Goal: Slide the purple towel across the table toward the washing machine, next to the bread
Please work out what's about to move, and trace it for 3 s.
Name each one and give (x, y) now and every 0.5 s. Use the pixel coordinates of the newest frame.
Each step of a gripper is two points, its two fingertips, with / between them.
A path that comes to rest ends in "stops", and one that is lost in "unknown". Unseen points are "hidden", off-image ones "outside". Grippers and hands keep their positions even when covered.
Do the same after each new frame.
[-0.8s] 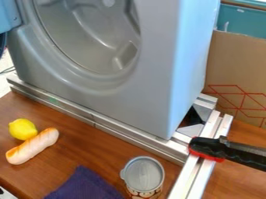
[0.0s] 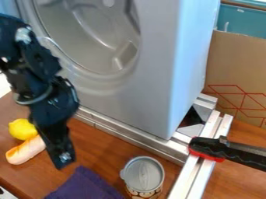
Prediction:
purple towel: (79, 197) (79, 197) (79, 197) (76, 196) (57, 174) (57, 173) (57, 172)
black robot gripper: (66, 167)/(62, 162) (79, 191)/(75, 189) (80, 197)/(76, 197) (75, 197)/(71, 197) (57, 193)/(54, 188) (56, 176)/(52, 171) (55, 166)/(52, 161)

